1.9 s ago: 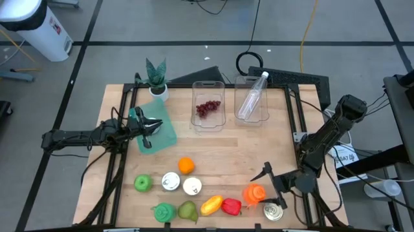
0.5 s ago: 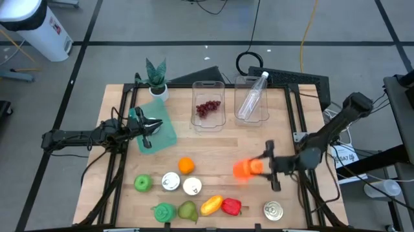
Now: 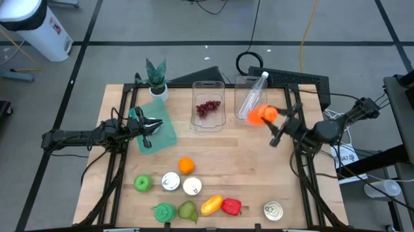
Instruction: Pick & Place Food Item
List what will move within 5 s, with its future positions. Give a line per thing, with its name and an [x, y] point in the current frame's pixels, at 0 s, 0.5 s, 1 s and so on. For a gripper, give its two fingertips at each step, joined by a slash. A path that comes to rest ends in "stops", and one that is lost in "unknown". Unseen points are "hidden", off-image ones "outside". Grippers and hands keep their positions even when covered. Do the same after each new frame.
orange plastic bottle: [262, 115] [265, 104] [264, 106] [263, 107] [261, 109] stops
clear bottle with white cap: [253, 97] [252, 97] [250, 95] [248, 94] [246, 93] stops
robot's right gripper: [262, 117]/[268, 108] [263, 102]/[270, 96] [260, 101]/[267, 96] [260, 102]/[267, 98] [260, 105]/[266, 100] [260, 106]/[266, 101] [257, 105]/[264, 100] [253, 107]/[264, 98] [252, 105]/[263, 95] [250, 99]/[262, 89] [256, 101]/[267, 94]

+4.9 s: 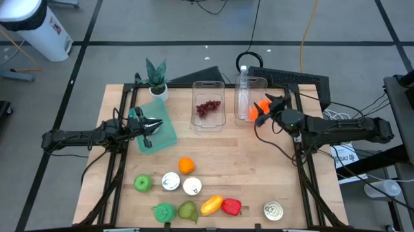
robot's right gripper: [255, 102]/[265, 94] [259, 101]/[264, 98] [257, 98]/[258, 98] [257, 97]/[258, 96] [255, 100]/[256, 99] [252, 104]/[254, 102] [249, 106]/[256, 100] [245, 110]/[253, 100] [244, 111]/[253, 100] [248, 148]/[245, 135] [246, 152]/[245, 146]

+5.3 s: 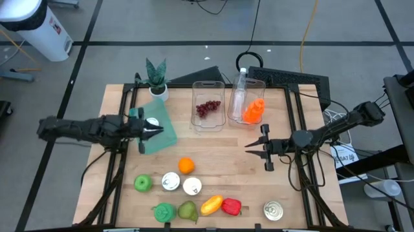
round orange fruit: [186, 166] [186, 166] [188, 168] hidden hidden hidden hidden hidden [173, 121] [204, 109] [211, 112]
robot's left gripper: [164, 128]/[165, 130] [180, 143]/[178, 150] [191, 156]/[183, 172] [192, 158]/[182, 172] [187, 155]/[180, 168] [184, 148]/[177, 160] [186, 132]/[181, 148] [169, 124]/[168, 140] [173, 112]/[177, 125] [206, 103]/[212, 114] [210, 109]/[216, 119]

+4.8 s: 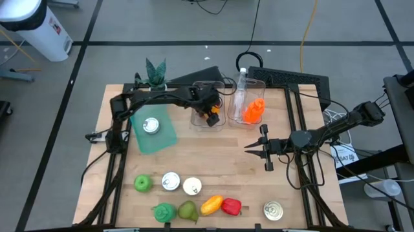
round orange fruit: [211, 111] [210, 113] [210, 114] [211, 115] [214, 118] [215, 120] [215, 125] stops
robot's left gripper: [210, 107]/[216, 117] [210, 109]/[216, 119] [209, 110]/[215, 121] [212, 108]/[218, 119] [212, 107]/[218, 121] [190, 100]/[193, 116] [161, 124]/[161, 127] [164, 128]/[164, 130] [168, 148]/[167, 150] [168, 170]/[167, 173] [171, 178]/[170, 180]

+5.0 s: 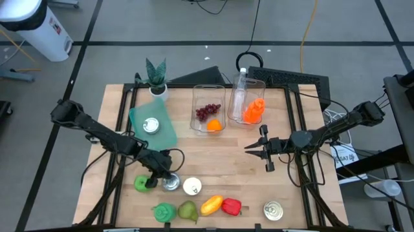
silver-topped tin can: [171, 182] [174, 178] [180, 165] stops
robot's left gripper: [171, 178]/[170, 180] [174, 173]/[174, 175] [184, 154]/[184, 156] [188, 154]/[188, 156] [187, 152]/[186, 154] [186, 148]/[186, 150] [172, 144]/[172, 146] [164, 136]/[164, 139] [166, 140]/[166, 142] [165, 132]/[165, 134] [164, 130]/[164, 133]

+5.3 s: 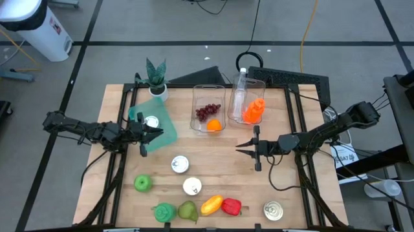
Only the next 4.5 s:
robot's left gripper: [164, 130]/[164, 132] [164, 130]/[164, 132] [164, 130]/[164, 132] [164, 130]/[164, 132] [164, 130]/[164, 132] [164, 130]/[164, 133] [164, 130]/[164, 133] [170, 143]/[169, 145] [189, 168]/[187, 173] [205, 177]/[193, 190]
robot's right gripper: [236, 149]/[236, 147] [210, 166]/[210, 166] [195, 185]/[195, 185] [194, 181]/[194, 181] [197, 173]/[197, 173] [198, 171]/[198, 171] [197, 172]/[197, 172] [201, 162]/[201, 162] [220, 165]/[220, 165] [233, 161]/[233, 161]

